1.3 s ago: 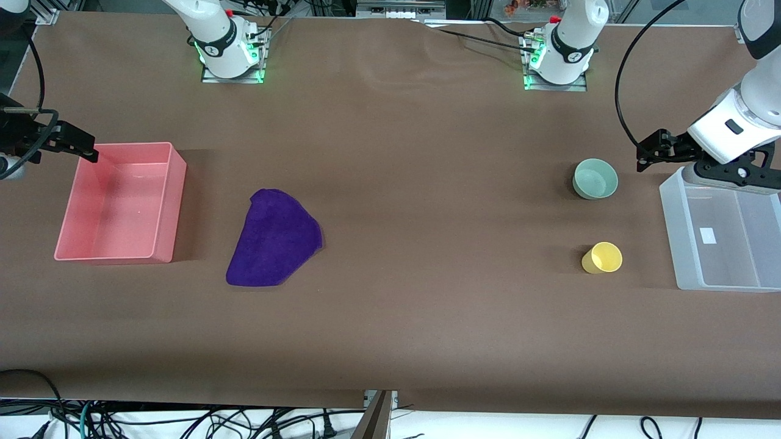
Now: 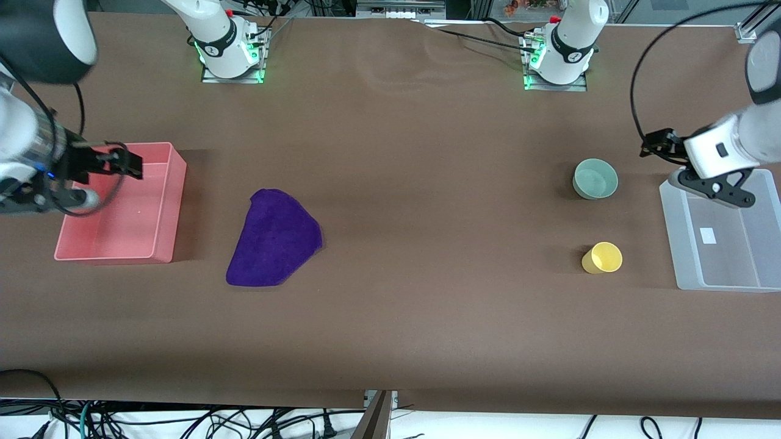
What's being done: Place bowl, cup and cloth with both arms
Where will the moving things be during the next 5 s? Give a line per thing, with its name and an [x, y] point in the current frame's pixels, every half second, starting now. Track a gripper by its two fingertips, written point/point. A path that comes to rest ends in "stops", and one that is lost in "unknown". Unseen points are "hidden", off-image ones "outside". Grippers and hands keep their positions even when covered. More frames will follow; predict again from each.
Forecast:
purple cloth: [273, 239] [273, 239] [273, 239] [272, 239] [262, 240] [222, 239] [136, 202] [115, 193] [127, 197] [138, 200] [138, 200]
pale green bowl: [596, 178] [596, 178] [596, 178] [595, 181] [616, 183] [693, 181] [715, 211] [720, 223] [717, 227] [714, 230] hidden
robot's left gripper: [643, 153]/[684, 168] [631, 178]/[663, 194] [599, 180]/[626, 195] [597, 189]/[606, 195] [619, 193]/[620, 193] [726, 198]/[728, 199] [751, 228]/[752, 229] [731, 237]/[744, 246] [711, 233]/[744, 258] [617, 257]/[648, 272] [604, 262]/[617, 269]
robot's right gripper: [89, 179]/[138, 174] [168, 222]/[208, 215] [230, 228]/[263, 224] [250, 236]/[275, 232] [264, 238]/[266, 238] [199, 225]/[201, 224] [84, 180]/[86, 179] [107, 180]/[111, 178] [74, 189]/[107, 178] [56, 160]/[105, 144] [42, 162]/[96, 151]

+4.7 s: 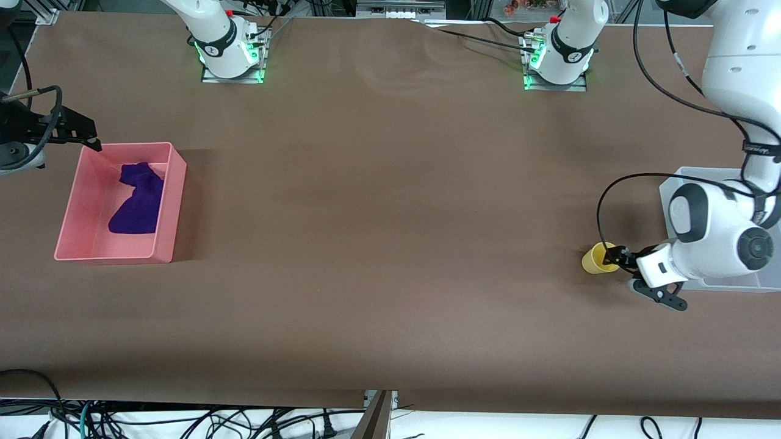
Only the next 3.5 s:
yellow cup: [602, 257] [603, 259] [639, 245] [729, 226] [723, 230] stops
robot's left gripper: [605, 260]/[634, 274] [610, 265]/[616, 268] [653, 251]/[654, 252] [747, 233]/[749, 234] [726, 236]/[733, 241] [725, 216]/[757, 236] [648, 207]/[690, 219] [639, 191]/[685, 197]

